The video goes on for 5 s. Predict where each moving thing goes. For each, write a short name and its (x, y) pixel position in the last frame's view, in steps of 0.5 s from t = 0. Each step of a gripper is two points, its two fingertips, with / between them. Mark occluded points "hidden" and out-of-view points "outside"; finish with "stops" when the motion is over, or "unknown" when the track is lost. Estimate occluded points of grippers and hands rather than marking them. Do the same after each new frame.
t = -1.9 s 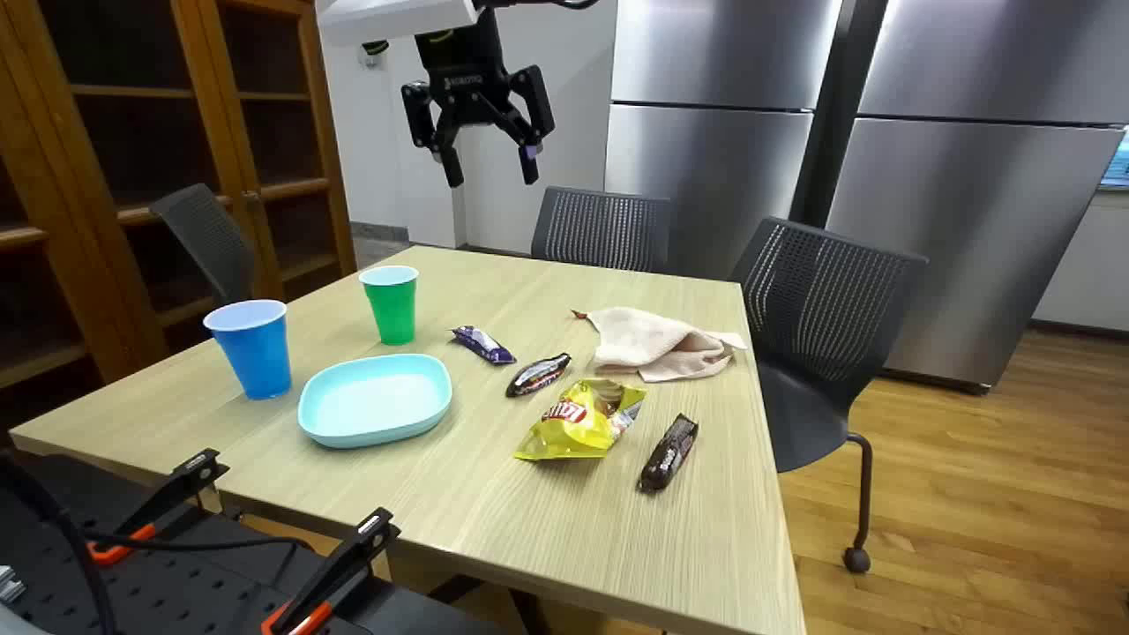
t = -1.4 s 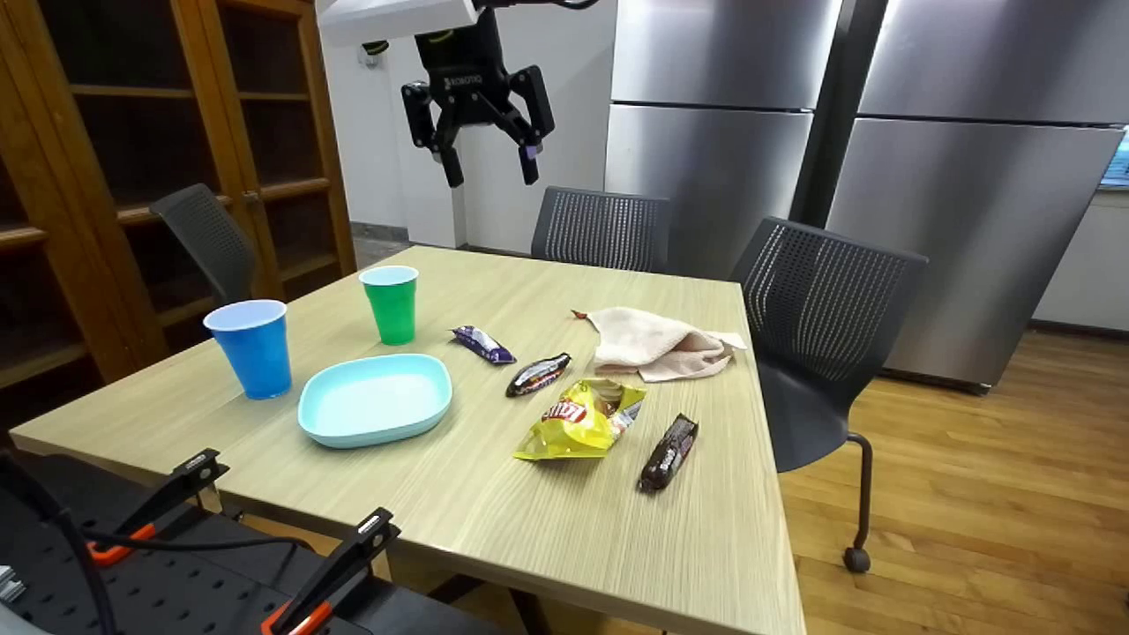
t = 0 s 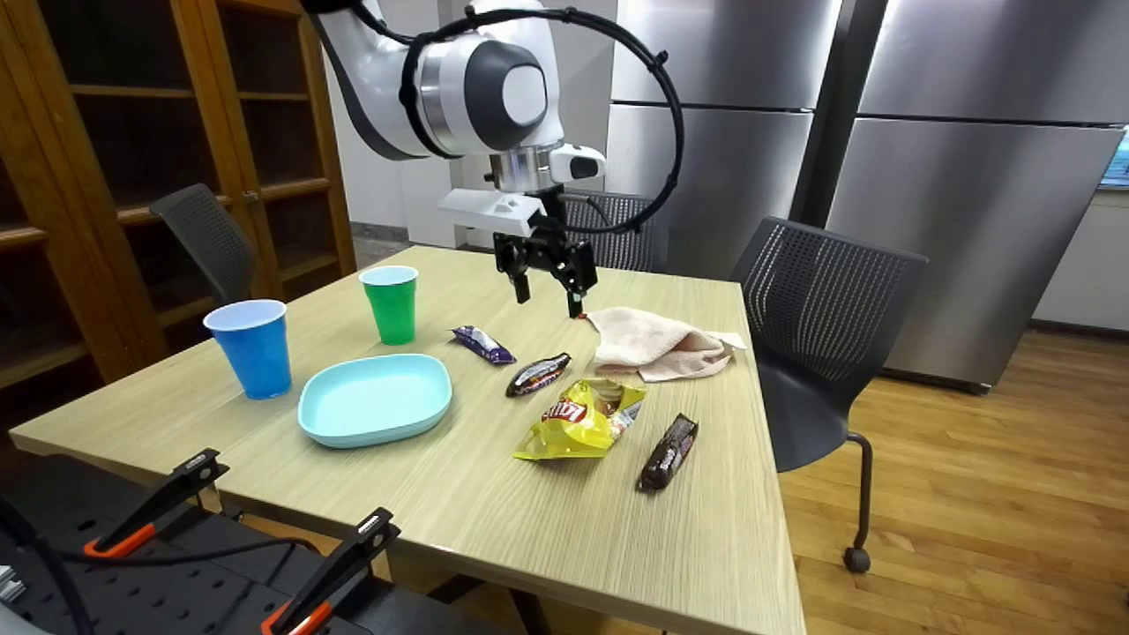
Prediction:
brown candy bar with white lettering: (538, 374) (538, 374) (538, 374) (538, 374) (539, 374) (541, 370) (544, 351) (522, 330) (482, 319) (435, 335) (386, 362)
gripper: (576, 314)/(525, 303) (572, 359)/(526, 345) (570, 368)/(526, 355) (572, 377)/(528, 365) (568, 386)/(536, 377) (553, 381)/(547, 379) (558, 371)/(552, 370) (537, 330)/(530, 330) (497, 323)/(489, 323) (448, 337)/(439, 338) (405, 360)/(396, 362)

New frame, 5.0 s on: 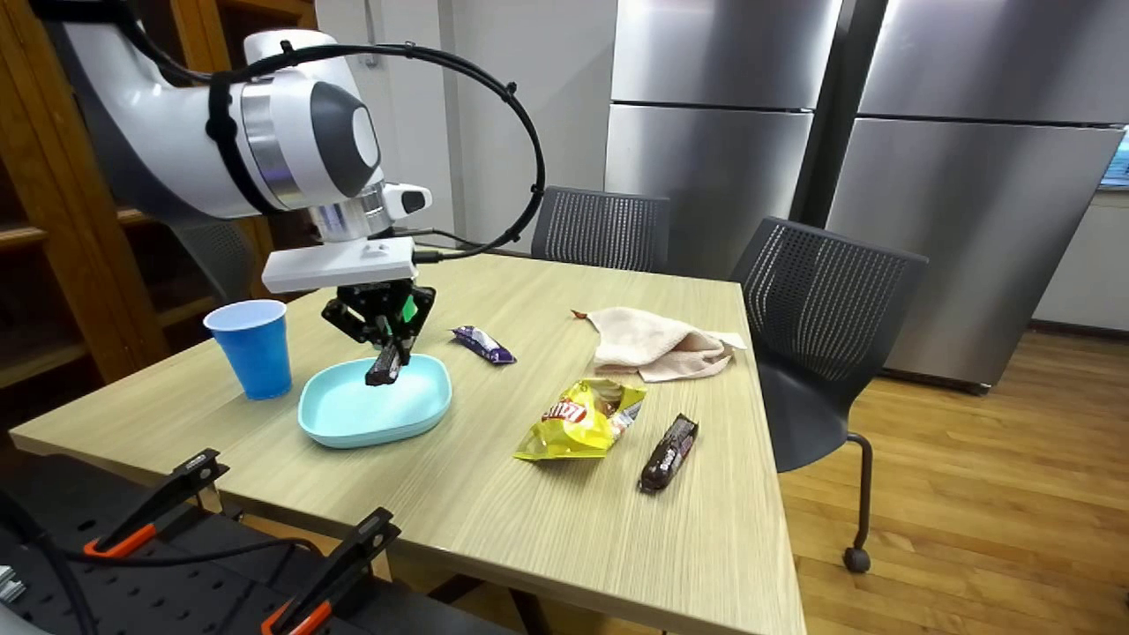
brown candy bar with white lettering: (386, 362) (367, 368) (348, 375) (349, 394) (345, 401) stops
gripper: (405, 360)/(396, 362) (367, 368)/(358, 370) (360, 373)/(351, 375) (370, 371)/(347, 376) (399, 355)/(338, 369) (436, 332)/(371, 346) (448, 325)/(384, 339) (450, 324)/(387, 335) (469, 312)/(411, 322) (502, 303)/(449, 317) (500, 313)/(451, 329)

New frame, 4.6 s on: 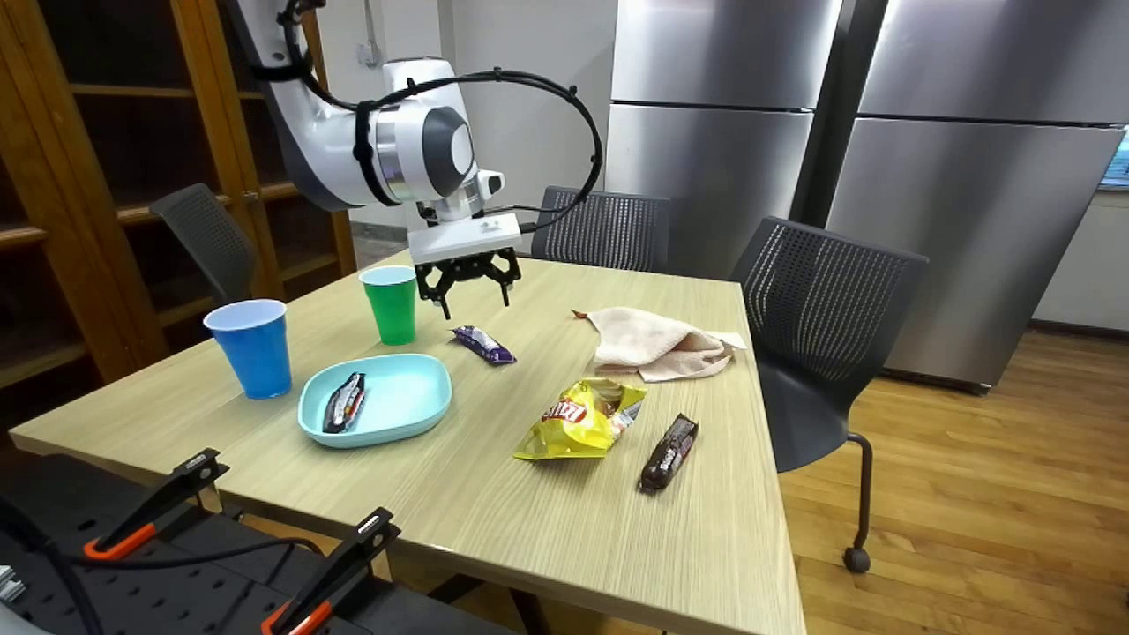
purple candy bar: (483, 346) (483, 346) (484, 345) (487, 341) (489, 337) (487, 328) (477, 324) (456, 335) (427, 356) (396, 370) (380, 378)
gripper: (503, 303)/(450, 318) (502, 316)/(453, 332) (503, 333)/(456, 349) (497, 344)/(466, 355) (491, 346)/(482, 349) (496, 326)/(488, 329) (487, 327)/(478, 328) (468, 338)/(458, 340) (438, 362)/(428, 363) (405, 374)/(395, 375) (386, 384)/(375, 386)

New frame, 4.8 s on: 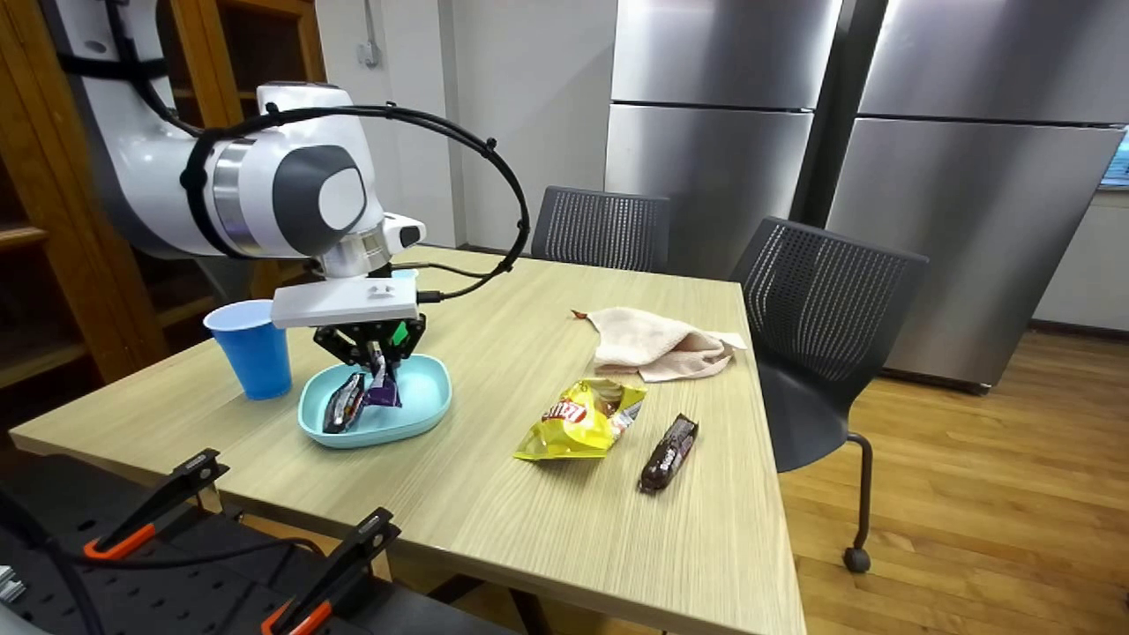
gripper: (391, 380)/(381, 382) (391, 384)/(368, 389) (432, 349)/(372, 356) (505, 322)/(442, 322) (550, 327)/(489, 321) (550, 327)/(489, 320) (550, 329)/(490, 322) (585, 339)/(520, 326) (636, 329)/(566, 314) (682, 354)/(607, 340) (702, 391)/(627, 376)

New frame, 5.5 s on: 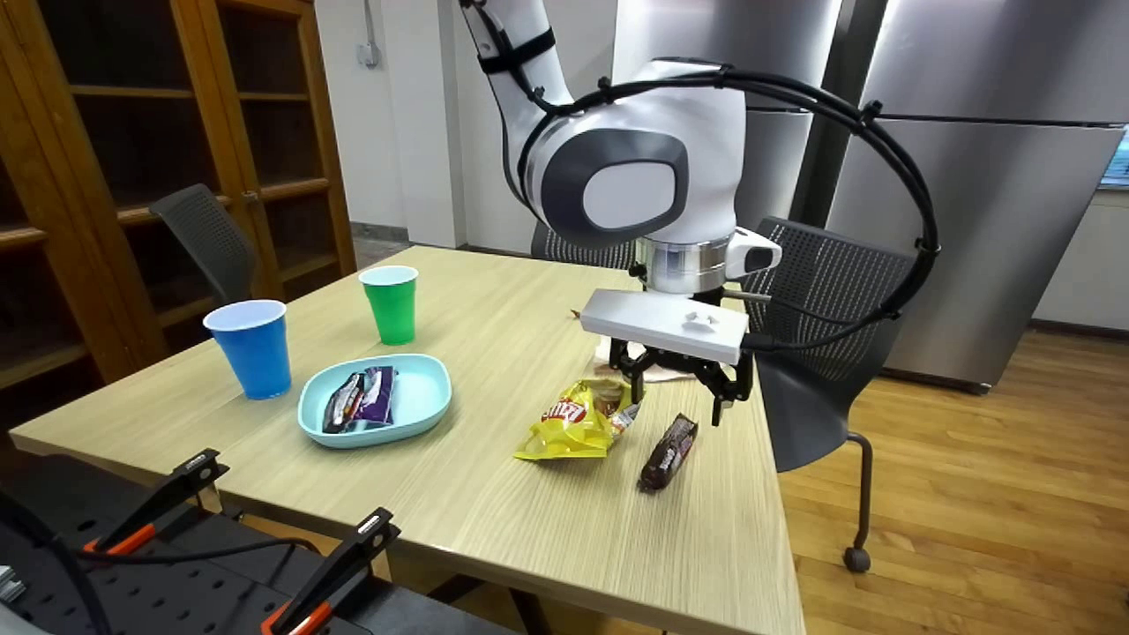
dark brown candy bar: (669, 453) (669, 453) (669, 453) (669, 453) (669, 453) (678, 456) (683, 452) (679, 402) (667, 353) (587, 326) (510, 329)
gripper: (715, 420)/(640, 404) (722, 447)/(646, 429) (730, 469)/(654, 449) (725, 467)/(651, 446) (723, 468)/(651, 448) (701, 466)/(670, 457) (695, 460)/(684, 457) (712, 421)/(700, 419) (681, 362)/(669, 361) (593, 330)/(582, 331) (512, 332)/(501, 333)

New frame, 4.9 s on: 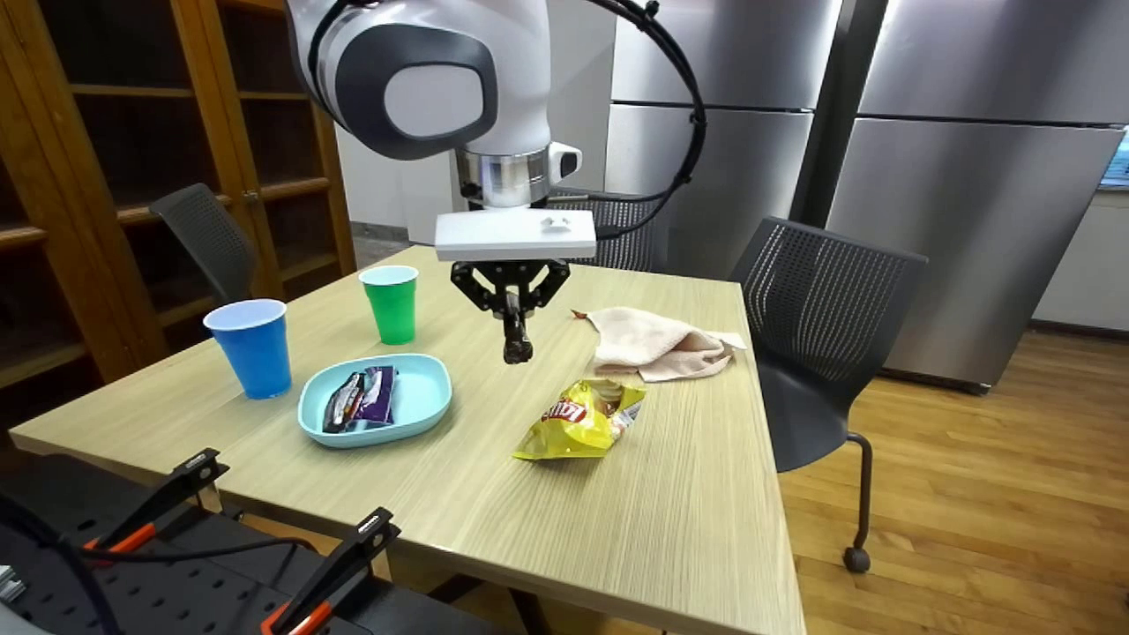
dark brown candy bar: (515, 326) (475, 346) (436, 366) (418, 378) (412, 390) stops
gripper: (521, 332)/(510, 333) (475, 344)/(464, 345) (439, 371)/(428, 372) (417, 380)/(406, 382) (418, 390)/(406, 392) (438, 364)/(390, 374) (498, 318)/(434, 329) (586, 295)/(522, 298) (614, 298)/(552, 297) (614, 299)/(551, 299) (606, 331)/(550, 324)

